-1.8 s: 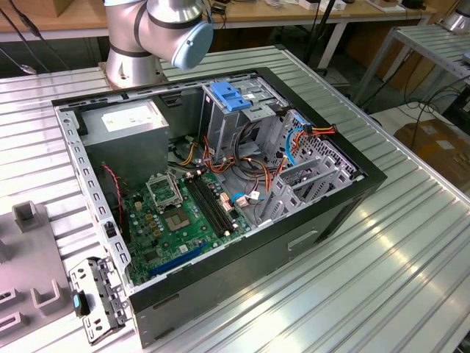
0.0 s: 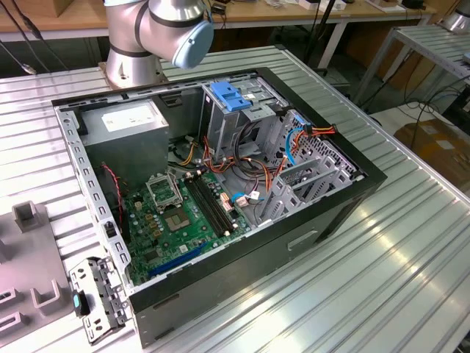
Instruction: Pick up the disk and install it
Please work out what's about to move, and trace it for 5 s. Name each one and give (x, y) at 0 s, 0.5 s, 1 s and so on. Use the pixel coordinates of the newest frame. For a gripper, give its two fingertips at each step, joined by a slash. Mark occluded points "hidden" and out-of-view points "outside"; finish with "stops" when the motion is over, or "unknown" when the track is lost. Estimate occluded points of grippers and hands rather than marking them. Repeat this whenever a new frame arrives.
hard disk in blue caddy: hidden hidden hidden hidden hidden hidden hidden (1, 124) (1, 119) (3, 110) (5, 90)

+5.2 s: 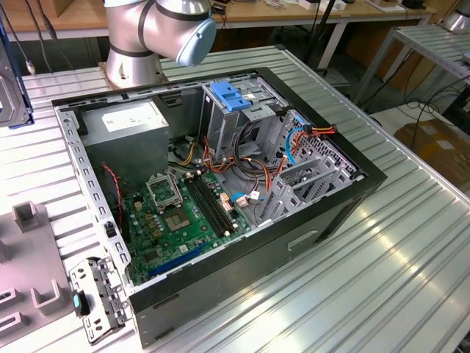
hard disk in blue caddy: (6, 82) (7, 78) (8, 73) (9, 68) (11, 65) (12, 64) (13, 63) (13, 63) (15, 62) (17, 62) (20, 61)

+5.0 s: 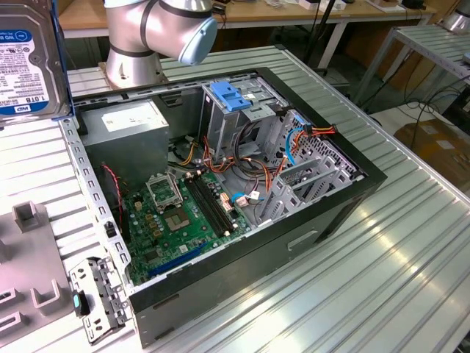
hard disk in blue caddy: (20, 61) (24, 60) (27, 60) (34, 58) (47, 57) (66, 55) (79, 54) (94, 53) (107, 53) (115, 54) (121, 56)
gripper: outside outside outside outside outside (30, 33)/(35, 47) (47, 32)/(53, 46) (62, 32)/(68, 45) (77, 32)/(84, 44) (84, 34)/(91, 47) (91, 37)/(98, 49)

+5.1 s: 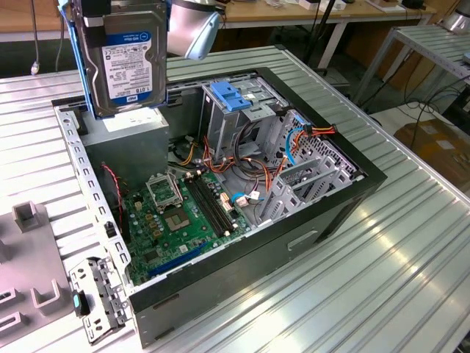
hard disk in blue caddy: (122, 56) (125, 57) (127, 58) (128, 59) (129, 60) (130, 61) (135, 62) (140, 63) (144, 64) (149, 64) (153, 64)
gripper: (92, 37)/(100, 50) (95, 38)/(102, 50) (96, 38)/(104, 50) (97, 38)/(104, 50) (97, 39)/(105, 52) (99, 44)/(107, 57) (102, 47)/(109, 60) (109, 46)/(117, 59) (116, 45)/(125, 58) (122, 45)/(131, 57) (126, 44)/(135, 57)

